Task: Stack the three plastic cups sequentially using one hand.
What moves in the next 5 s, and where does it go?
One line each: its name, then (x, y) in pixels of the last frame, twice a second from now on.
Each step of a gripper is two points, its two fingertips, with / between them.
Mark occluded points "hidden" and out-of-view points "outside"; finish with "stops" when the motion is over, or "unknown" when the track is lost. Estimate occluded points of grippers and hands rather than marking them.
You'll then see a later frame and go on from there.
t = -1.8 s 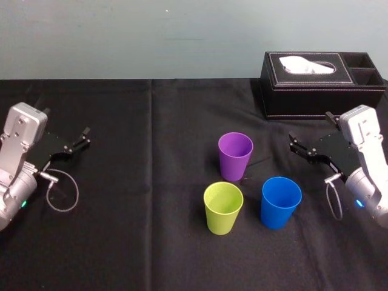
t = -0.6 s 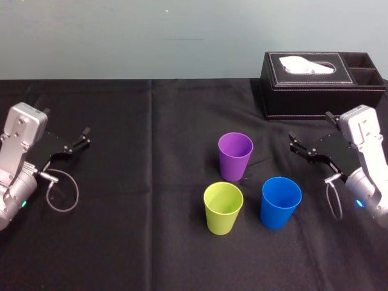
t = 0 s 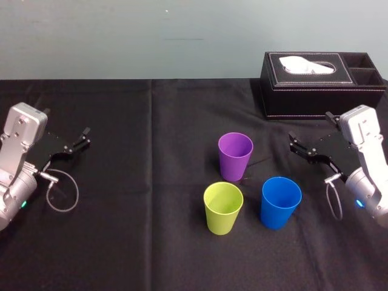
blue plastic cup: (281, 202) (281, 202) (281, 202) (281, 202) (281, 202) (281, 202) (281, 202) (281, 202) (281, 202) (281, 202) (284, 194)
robot's right gripper: (291, 133)/(325, 116) (308, 137)/(344, 121) (312, 165)/(348, 144) (305, 204)/(337, 178) (295, 225)/(324, 199) (284, 223)/(312, 198) (273, 215)/(300, 191) (262, 208)/(288, 184) (262, 206)/(285, 185) (264, 203)/(284, 186) (268, 196)/(289, 179)

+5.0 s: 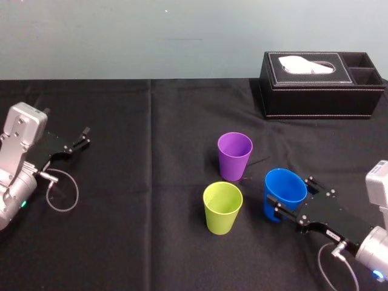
blue plastic cup: (284, 194) (295, 158) (277, 127) (254, 124) (241, 126) (237, 129) (238, 132) (236, 144) (235, 152) stops
robot's right gripper: (268, 196)/(289, 179) (277, 159)/(300, 140) (258, 126)/(280, 108) (236, 122)/(257, 105) (224, 126)/(244, 109) (222, 128)/(241, 111) (223, 132)/(243, 117) (223, 133)/(244, 117) (220, 136)/(247, 114) (225, 141)/(252, 117) (239, 189)/(265, 160)

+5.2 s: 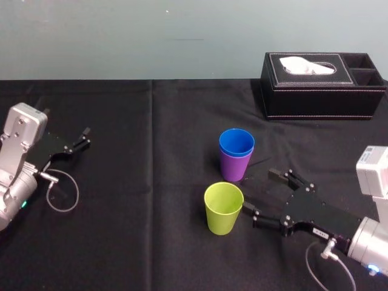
lime green plastic cup: (223, 207) (223, 207) (223, 207) (223, 207) (221, 205) (218, 206) (219, 205) (224, 196) (238, 175) (251, 153) (256, 126)
robot's right gripper: (242, 205)/(267, 175) (234, 221)/(258, 191) (227, 224)/(249, 196) (220, 223)/(242, 195) (211, 216)/(233, 190) (201, 218)/(222, 191) (204, 214)/(220, 194) (204, 213)/(220, 194) (212, 198)/(230, 179) (232, 165)/(252, 146) (241, 130)/(261, 113)

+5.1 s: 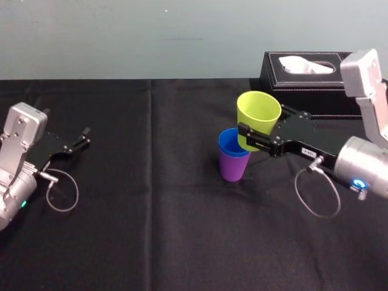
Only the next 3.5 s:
lime green plastic cup: (257, 120) (249, 120) (244, 121) (240, 124) (239, 124) (237, 144) (236, 149) (236, 149)
robot's right gripper: (239, 126)/(260, 110) (231, 123)/(251, 109) (228, 124)/(247, 110) (225, 129)/(243, 114) (224, 129)/(243, 115) (222, 132)/(247, 112) (225, 128)/(251, 109) (274, 114)/(305, 98)

